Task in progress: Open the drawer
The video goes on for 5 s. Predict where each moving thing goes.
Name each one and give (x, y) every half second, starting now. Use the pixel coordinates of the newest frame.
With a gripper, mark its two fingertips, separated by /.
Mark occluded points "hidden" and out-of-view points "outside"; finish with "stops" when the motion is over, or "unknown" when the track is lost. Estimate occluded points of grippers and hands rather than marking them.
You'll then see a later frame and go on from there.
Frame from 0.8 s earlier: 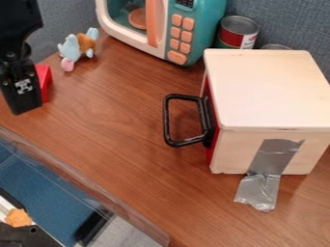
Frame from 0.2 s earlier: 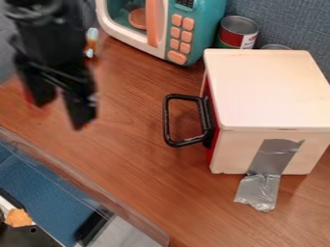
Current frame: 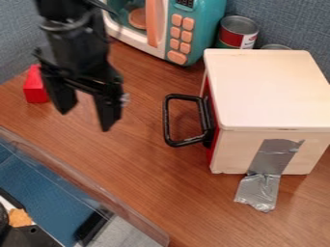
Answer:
wooden drawer with red front and black handle: (240, 116) (240, 116) (240, 116) (240, 116) (240, 116) (232, 116) (204, 117) (187, 118) (177, 119) (171, 120) (168, 122)
white egg: hidden hidden hidden hidden hidden hidden (205, 96) (186, 97) (176, 98) (169, 98) (165, 99)
blue cloth: hidden hidden hidden hidden hidden hidden (219, 104) (200, 105) (189, 106) (183, 107) (179, 107)
black robot gripper: (64, 113)/(106, 130) (109, 110)/(152, 119) (131, 108)/(174, 114) (141, 121)/(181, 126) (152, 130)/(174, 134) (148, 134)/(159, 136) (118, 133)/(128, 135) (98, 135)/(110, 137) (88, 137)/(100, 139) (81, 138)/(94, 141) (73, 142)/(90, 145)

